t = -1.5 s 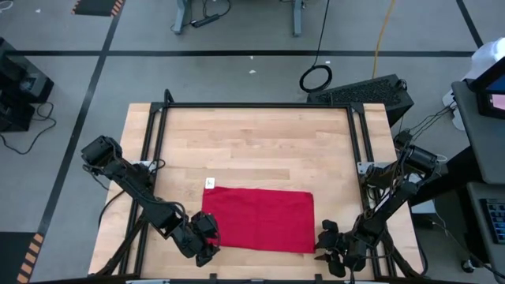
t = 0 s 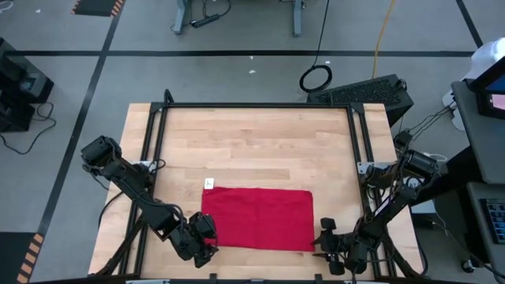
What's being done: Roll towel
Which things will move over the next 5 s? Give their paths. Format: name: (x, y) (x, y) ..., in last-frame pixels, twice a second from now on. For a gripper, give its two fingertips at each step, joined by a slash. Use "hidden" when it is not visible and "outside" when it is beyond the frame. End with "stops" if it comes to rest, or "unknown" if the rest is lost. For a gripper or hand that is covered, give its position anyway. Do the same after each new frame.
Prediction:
red towel: (257, 219) (257, 219) (257, 220) (257, 220) (257, 220) (257, 220) (257, 220) (258, 226) (259, 234) (263, 245) (266, 248)
robot's left gripper: (216, 239)/(218, 251) (211, 236)/(213, 248) (200, 236)/(199, 250) (205, 238)/(203, 252) (205, 244)/(203, 256) (204, 241)/(203, 252) (202, 238)/(202, 247) (202, 243)/(202, 243) (200, 264)/(200, 264) (205, 263)/(205, 263) (207, 267)/(207, 267)
robot's right gripper: (313, 255)/(311, 245) (312, 250)/(312, 250) (312, 250)/(312, 250) (312, 250)/(312, 250) (312, 250)/(312, 250) (313, 250)/(312, 250) (313, 251)/(313, 251) (313, 252)/(313, 252) (320, 266)/(320, 266) (323, 270)/(323, 270) (328, 271)/(328, 271)

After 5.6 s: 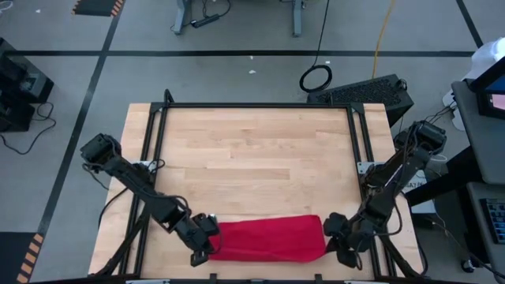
robot's left gripper: (213, 250)/(213, 250) (208, 259)/(208, 260) (212, 238)/(212, 238) (213, 233)/(213, 233) (213, 230)/(214, 231) (214, 228)/(214, 229) (214, 224)/(215, 225) (216, 217)/(218, 221) (206, 216)/(208, 222) (209, 218)/(210, 223) (213, 226)/(213, 226)
robot's right gripper: (326, 252)/(326, 252) (328, 253)/(328, 253) (323, 229)/(323, 229) (320, 220)/(320, 220) (321, 219)/(321, 219) (321, 221)/(322, 219) (320, 224)/(322, 218) (319, 225)/(320, 219) (319, 227)/(320, 221) (322, 233)/(323, 227) (322, 234)/(323, 227)

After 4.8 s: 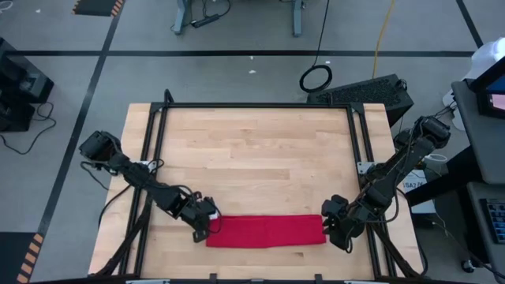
robot's left gripper: (211, 221)/(211, 222) (215, 229)/(215, 229) (212, 217)/(213, 217) (212, 215)/(213, 215) (211, 204)/(212, 205) (202, 202)/(206, 205) (210, 206)/(211, 208) (213, 195)/(214, 196) (206, 176)/(207, 177) (223, 201)/(224, 203) (231, 230)/(231, 232)
robot's right gripper: (322, 233)/(323, 227) (321, 233)/(322, 226) (321, 232)/(321, 226) (302, 242)/(301, 236) (299, 257)/(298, 255) (299, 257)/(299, 257) (294, 248)/(294, 248) (290, 232)/(290, 232) (286, 217)/(287, 217) (278, 221)/(278, 221) (266, 221)/(266, 221)

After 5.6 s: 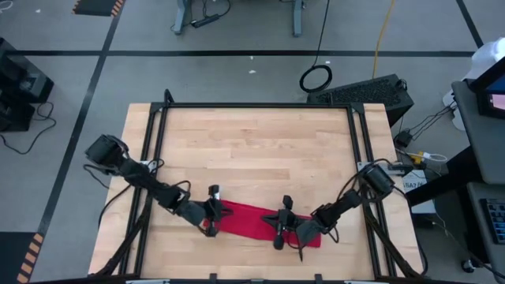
red towel: (264, 222) (260, 214) (259, 213) (258, 210) (256, 200) (256, 199) (257, 197) (256, 197) (256, 194) stops
robot's left gripper: (234, 213)/(234, 214) (225, 191)/(226, 192) (230, 192)/(230, 193) (214, 194)/(215, 195) (228, 156)/(229, 158) (225, 186)/(225, 187) (229, 163)/(229, 164) (241, 168)/(241, 170) (226, 174)/(226, 175) (235, 166)/(236, 167) (225, 169)/(225, 170)
robot's right gripper: (260, 218)/(260, 217) (260, 211)/(260, 211) (247, 206)/(247, 206) (248, 207)/(248, 207) (249, 213)/(249, 213) (261, 204)/(261, 204) (258, 212)/(258, 212) (253, 206)/(253, 206) (250, 210)/(250, 210) (246, 188)/(246, 188) (250, 169)/(250, 169)

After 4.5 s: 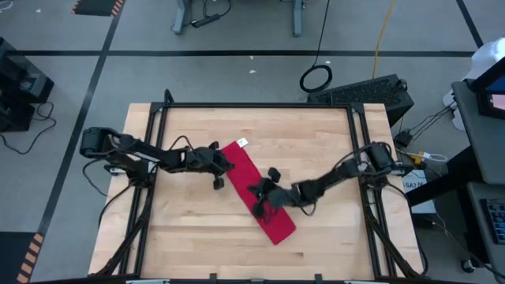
red towel: (256, 192) (256, 192) (256, 192) (256, 192) (262, 179) (269, 176) stops
robot's left gripper: (235, 166)/(236, 167) (225, 169)/(225, 170) (218, 174)/(218, 175) (220, 174)/(220, 175) (219, 176)/(219, 177) (217, 180)/(217, 181) (221, 180)/(221, 181) (233, 184)/(233, 185) (247, 202)/(246, 204) (260, 211)/(259, 219) (260, 210)/(260, 219)
robot's right gripper: (246, 188)/(246, 188) (250, 169)/(250, 169) (259, 157)/(259, 157) (241, 164)/(241, 164) (259, 150)/(259, 150) (266, 146)/(266, 146) (269, 187)/(269, 187) (285, 211)/(285, 211) (289, 230)/(288, 221) (286, 229)/(285, 220) (284, 225)/(283, 217)

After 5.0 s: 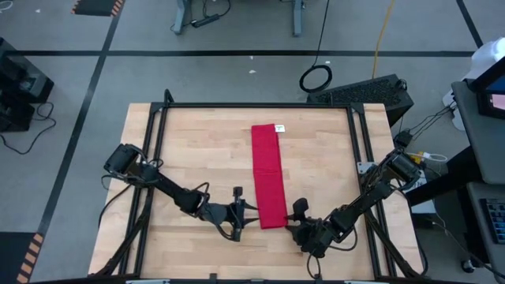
red towel: (269, 176) (268, 174) (266, 173) (265, 171) (265, 170) (265, 170) (265, 169) (264, 170) (265, 178) (266, 182) (268, 188)
robot's left gripper: (260, 210)/(260, 219) (258, 215)/(257, 223) (254, 218)/(252, 230) (249, 211)/(248, 223) (251, 209)/(249, 226) (258, 207)/(258, 221) (257, 212)/(257, 219) (256, 214)/(256, 215) (259, 220)/(259, 221) (259, 233)/(259, 233) (257, 242)/(257, 243)
robot's right gripper: (284, 225)/(283, 217) (283, 223)/(283, 223) (279, 222)/(279, 222) (274, 212)/(274, 212) (274, 212)/(274, 212) (273, 212)/(273, 212) (274, 212)/(274, 212) (274, 212)/(274, 212) (274, 221)/(274, 221) (278, 232)/(278, 232) (277, 244)/(277, 243)

